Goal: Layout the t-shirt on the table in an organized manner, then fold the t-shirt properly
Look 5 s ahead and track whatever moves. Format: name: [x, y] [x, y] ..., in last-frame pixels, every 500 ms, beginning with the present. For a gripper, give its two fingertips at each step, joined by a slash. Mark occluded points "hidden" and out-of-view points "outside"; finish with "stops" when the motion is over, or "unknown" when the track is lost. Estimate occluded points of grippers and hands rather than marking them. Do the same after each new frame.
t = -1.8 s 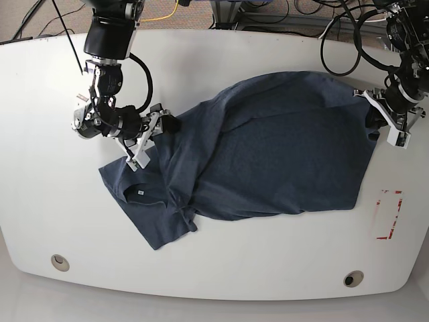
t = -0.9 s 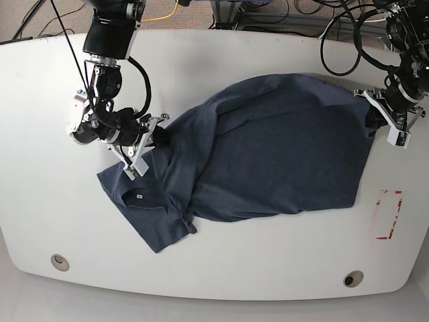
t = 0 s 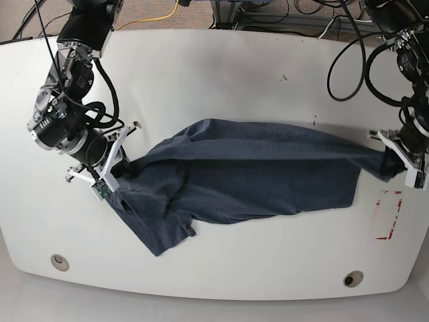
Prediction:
dark blue t-shirt: [236, 177] [245, 203] [238, 261] [250, 283] [263, 274] [220, 264] [192, 223] [213, 182] [221, 156] [226, 143] [229, 136]
robot's left gripper: [383, 176]/[383, 175] [391, 266]/[390, 265] outside outside outside outside [359, 287]/[358, 287] [359, 176]/[358, 176] [365, 121]/[364, 120] [373, 90]/[372, 90] [378, 78]/[377, 78]
robot's right gripper: [133, 173]/[132, 173] [112, 232]/[112, 232] [85, 316]/[84, 317] outside outside [30, 308]/[29, 308] [45, 235]/[44, 235] [93, 145]/[92, 145] [121, 96]/[120, 96] [123, 72]/[123, 72] [129, 52]/[129, 52]

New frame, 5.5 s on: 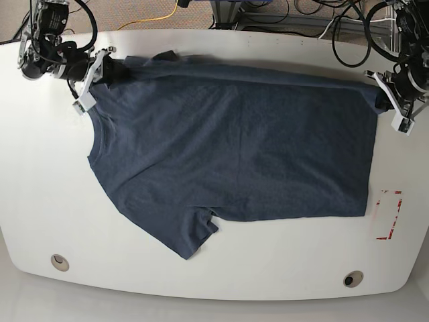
dark blue t-shirt: [228, 144] [227, 149] [227, 152] [228, 153] [230, 153] stops
robot's left gripper: [378, 114]/[377, 114] [371, 133]/[371, 133] [371, 134]/[371, 134] [366, 134]/[366, 134] [383, 144]/[361, 135] [411, 169]/[387, 161] [404, 149]/[380, 138] [396, 137]/[370, 130] [386, 128]/[361, 123] [374, 128]/[368, 127] [373, 131]/[373, 130]
robot's right gripper: [127, 79]/[126, 79] [123, 99]/[123, 100] [120, 111]/[119, 111] [122, 112]/[115, 115] [127, 110]/[109, 115] [122, 110]/[103, 118] [122, 104]/[101, 115] [122, 102]/[101, 113] [124, 102]/[103, 113] stops

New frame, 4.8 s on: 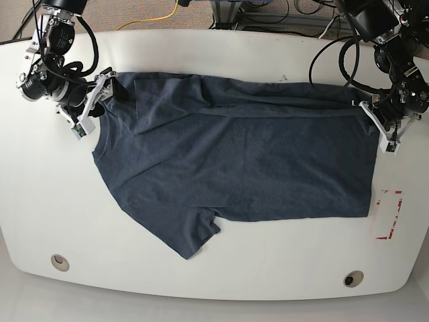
robot's left gripper: [372, 128]/[371, 128] [383, 142]/[383, 142] [388, 158]/[388, 158] [393, 156]/[393, 157] [402, 163]/[381, 167] [423, 173]/[394, 177] [426, 175]/[395, 171] [428, 173]/[397, 168] outside/[399, 162] [412, 149]/[384, 148] [396, 145]/[370, 144]
robot's right gripper: [125, 102]/[104, 113] [127, 102]/[106, 113] [130, 102]/[109, 112] [130, 102]/[109, 112] [133, 100]/[111, 111] [122, 96]/[99, 106] [127, 93]/[104, 101] [134, 88]/[111, 94] [126, 90]/[120, 92] stops

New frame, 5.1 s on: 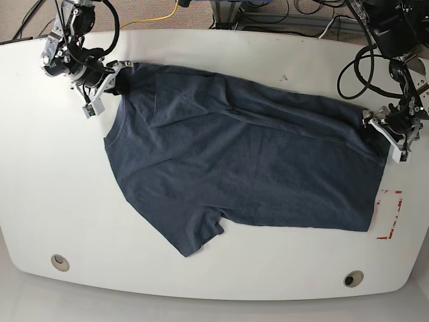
dark blue t-shirt: [238, 155] [239, 155] [256, 146] [270, 138] [269, 137] [268, 136] [268, 136] [264, 136] [243, 133] [225, 127] [226, 119]
robot's left gripper: [391, 145]/[366, 144] [382, 143]/[377, 143] [392, 130]/[391, 131] [392, 113]/[390, 113] [389, 111]/[388, 111] [390, 111]/[389, 111] [390, 111]/[388, 111] [389, 110]/[388, 110] [367, 107]/[366, 107] [358, 96]/[356, 96] [361, 81]/[359, 81]
robot's right gripper: [126, 91]/[123, 91] [126, 91]/[123, 92] [118, 92]/[116, 93] [106, 87]/[105, 87] [131, 82]/[109, 89] [145, 83]/[121, 91] [153, 82]/[135, 88] [151, 80]/[150, 81] [110, 81]/[109, 82] [101, 66]/[100, 67] [98, 62]/[97, 63]

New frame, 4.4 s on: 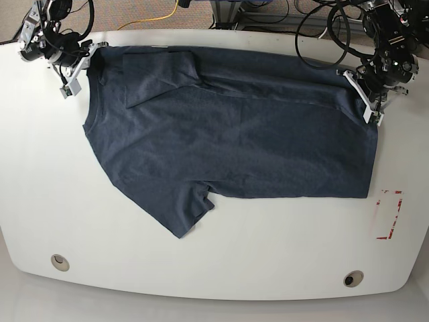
dark blue t-shirt: [225, 129] [226, 120] [226, 115] [226, 111] [231, 106] [239, 102] [239, 102] [239, 102] [239, 102] [240, 102] [243, 102]
robot's left gripper: [358, 102]/[357, 101] [360, 83]/[359, 82] [359, 77]/[357, 77] [356, 69]/[354, 68] [372, 68]/[360, 63] [390, 72]/[371, 64] [404, 84]/[384, 74] outside/[412, 108] [416, 163]/[396, 157] [402, 171]/[383, 168] [399, 173]/[381, 171]
robot's right gripper: [101, 69]/[100, 69] [100, 62]/[99, 62] [94, 62]/[93, 62] [94, 57]/[93, 57] [96, 59]/[88, 61] [95, 58]/[81, 61] [94, 67]/[79, 71] [95, 100]/[79, 104] [109, 147]/[95, 150] [129, 166]/[115, 168] [148, 161]/[135, 163]

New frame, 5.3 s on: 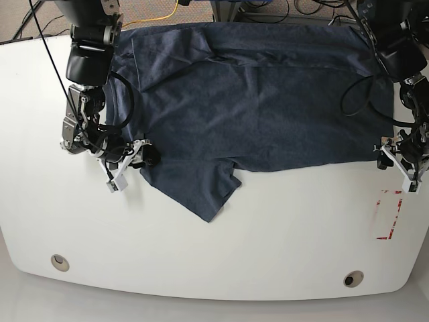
dark blue t-shirt: [244, 103] [235, 103] [226, 104] [223, 104] [223, 104] [224, 104] [224, 104] [225, 107] [224, 110] [223, 100] [223, 91]
robot's left gripper: [399, 174]/[381, 172] [397, 164]/[379, 161] [396, 159]/[378, 156] [392, 167]/[374, 166] [377, 161]/[360, 161] [368, 168]/[350, 167] [355, 168]/[355, 168] [364, 180]/[363, 180] [367, 187]/[367, 186] [370, 168]/[369, 168] [372, 142]/[371, 141]
robot's right gripper: [157, 162]/[144, 164] [139, 159]/[134, 160] [119, 160]/[118, 160] [119, 159]/[118, 160] [123, 159]/[122, 159] [123, 159]/[123, 159] [124, 159]/[123, 159] [121, 160]/[120, 160] [112, 166]/[111, 166] [109, 155]/[108, 155] [104, 128]/[103, 128]

